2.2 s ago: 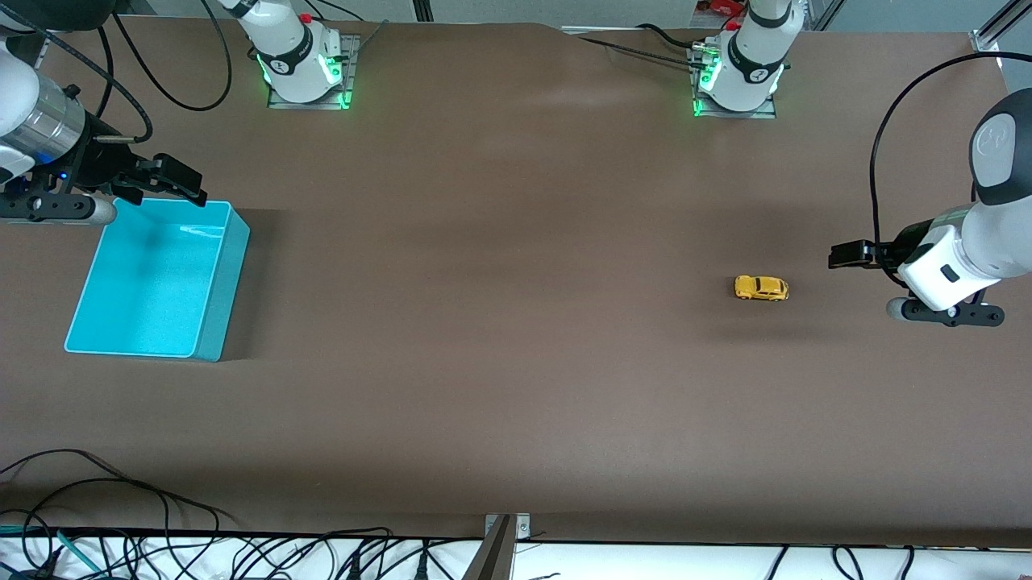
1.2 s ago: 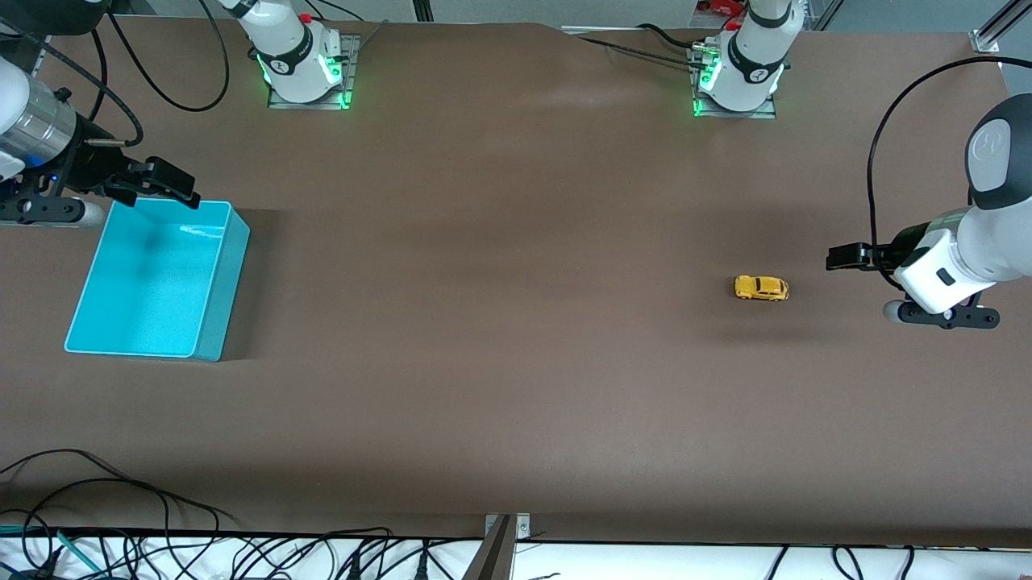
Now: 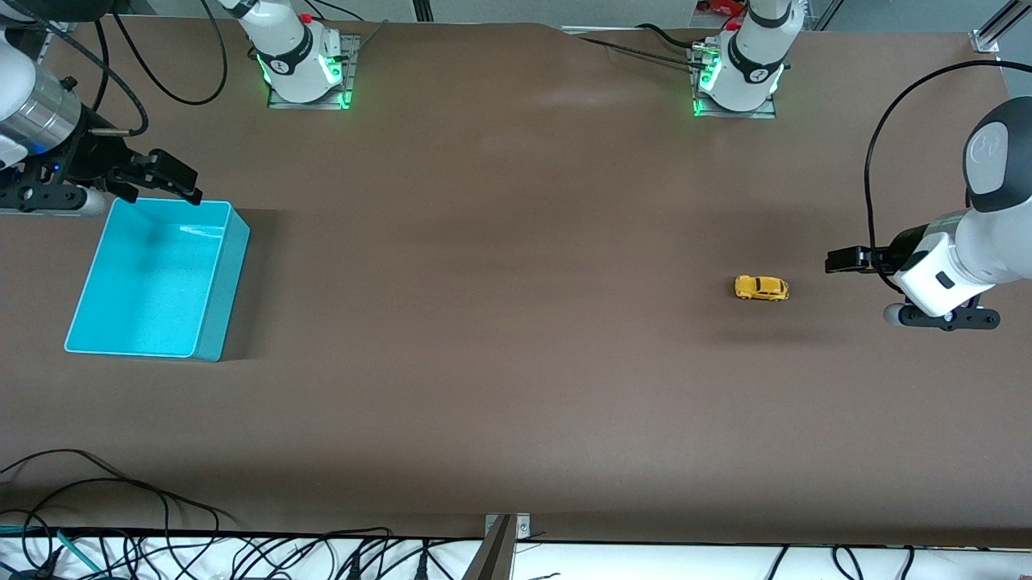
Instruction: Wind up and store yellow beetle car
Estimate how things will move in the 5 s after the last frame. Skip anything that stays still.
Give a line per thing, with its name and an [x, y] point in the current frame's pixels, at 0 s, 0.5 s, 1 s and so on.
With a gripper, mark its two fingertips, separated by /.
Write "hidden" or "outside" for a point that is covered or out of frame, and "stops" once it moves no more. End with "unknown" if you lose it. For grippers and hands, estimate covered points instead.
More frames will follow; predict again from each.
robot's left gripper: [829, 266]/[883, 268] [828, 268]/[882, 270] [828, 270]/[882, 269] [820, 283]/[866, 258] [807, 297]/[831, 252] [775, 293]/[787, 250] [769, 298]/[772, 257] [764, 300]/[765, 260] [768, 299]/[767, 260] [764, 297]/[764, 261] [762, 291]/[762, 272]

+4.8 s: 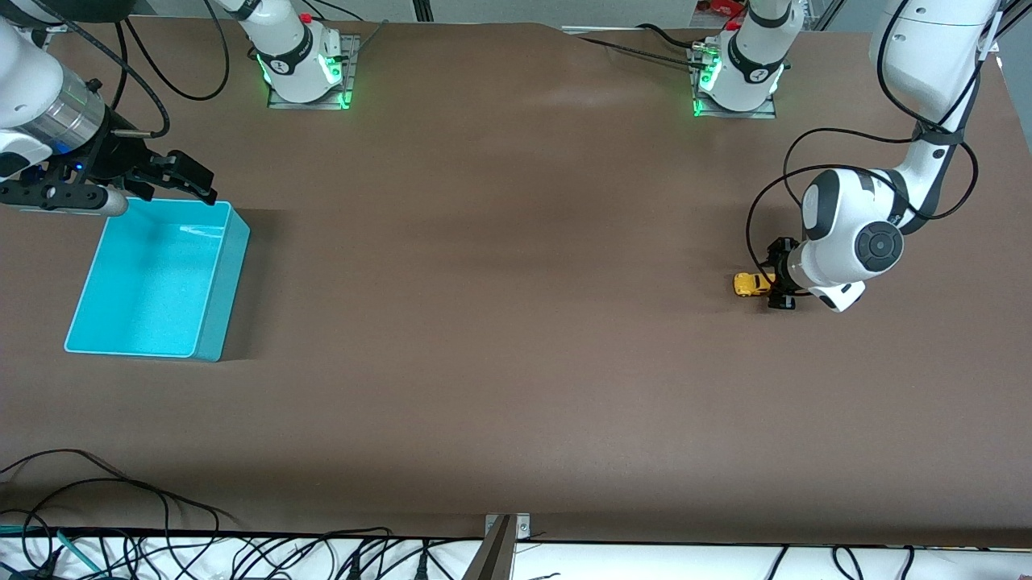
yellow beetle toy car: [759, 285] [754, 282] [731, 283] [714, 287] [722, 291] [754, 294] [795, 296] [814, 296] [813, 296] [807, 295] [746, 293]
robot's left gripper: [762, 294]/[762, 266] [762, 291]/[761, 272] [737, 291]/[736, 273] [711, 296]/[711, 278] [722, 298]/[722, 280] [756, 301]/[756, 283] [800, 304]/[800, 286] [818, 305]/[819, 287] [818, 305]/[819, 287] [809, 311]/[811, 281] [813, 318]/[815, 281]

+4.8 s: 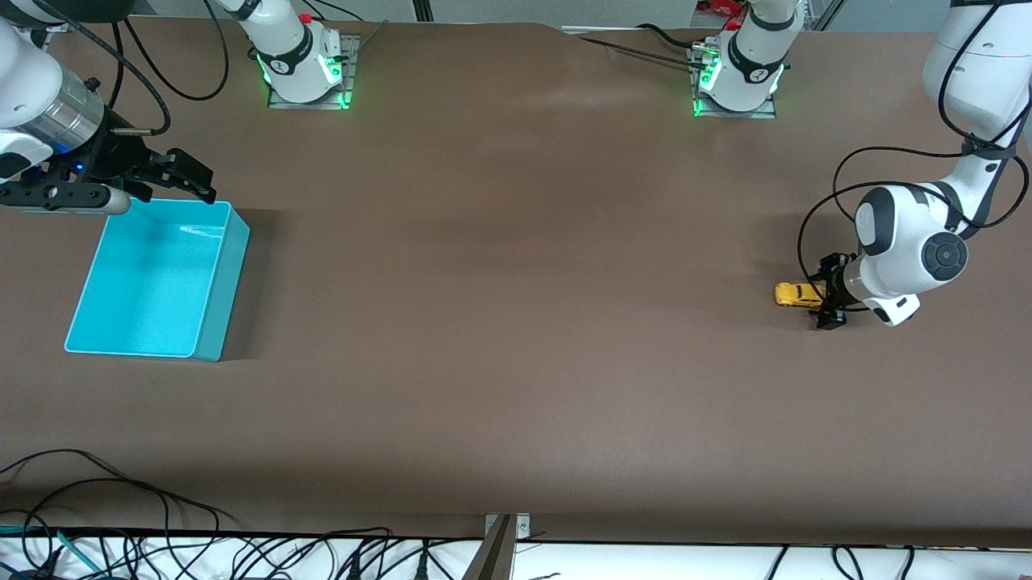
yellow beetle toy car: [801, 295] [659, 290] [439, 285] [305, 289] [284, 292] stops
robot's left gripper: [810, 313]/[812, 281] [813, 321]/[816, 282] [819, 325]/[831, 285] [826, 311]/[861, 282] [823, 297]/[872, 284] [841, 290]/[898, 284] [854, 287]/[914, 288] stops
robot's right gripper: [152, 197]/[209, 198] [152, 197]/[209, 198] [152, 197]/[209, 198] [151, 197]/[209, 198] [148, 197]/[206, 198] [140, 200]/[197, 203] [158, 212]/[214, 215] [170, 219]/[226, 209] [184, 228]/[237, 215] [217, 277]/[258, 246] [251, 309]/[275, 269]

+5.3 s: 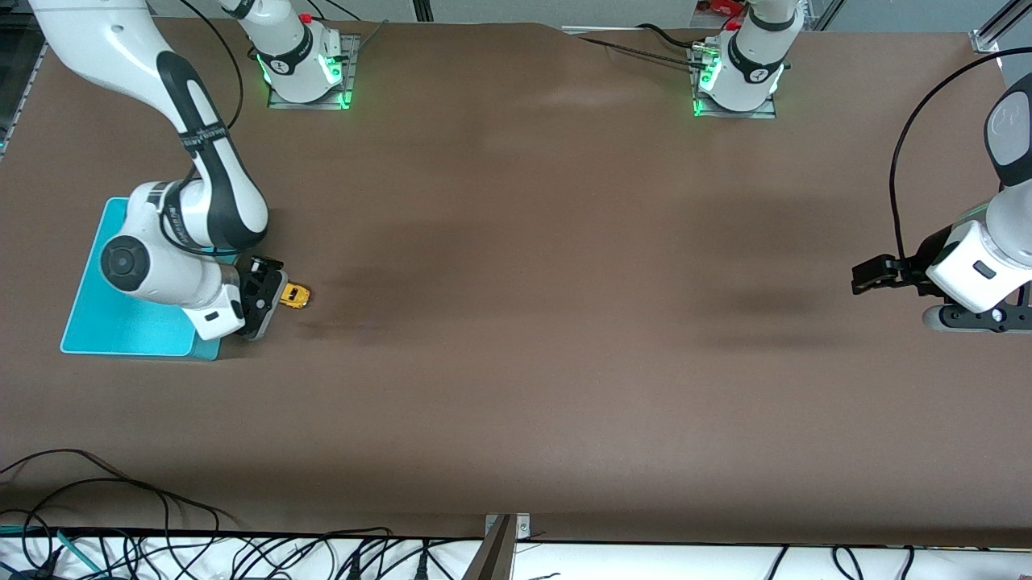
yellow beetle toy car: [284, 292] [284, 292] [284, 292] [284, 292] [282, 292] [262, 278] [234, 259] [174, 246] [151, 239] [166, 250] [176, 255]
robot's right gripper: [264, 320]/[282, 280] [276, 309]/[291, 270] [278, 307]/[291, 269] [274, 309]/[287, 271] [276, 301]/[283, 283] [262, 293]/[269, 273] [227, 269]/[232, 247] [167, 257]/[167, 235] [147, 249]/[144, 228] [164, 263]/[160, 243] [175, 264]/[171, 246]

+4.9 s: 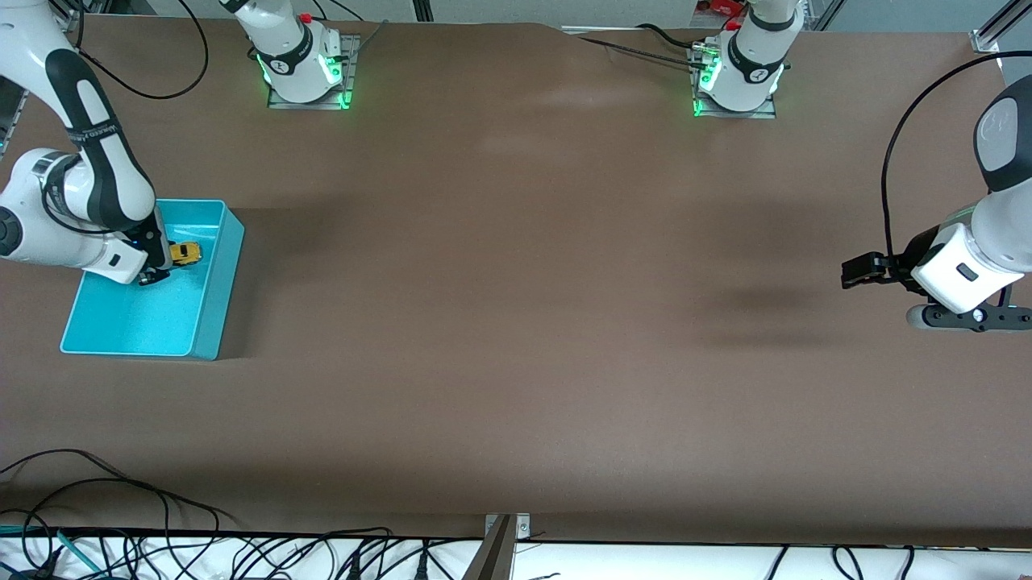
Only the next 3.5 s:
robot's right gripper: [175, 264]/[171, 245] [174, 264]/[170, 245] [164, 277]/[158, 243] [133, 299]/[143, 253] [130, 278]/[173, 242] [136, 228]/[195, 214] [136, 206]/[195, 199] [121, 204]/[179, 201]

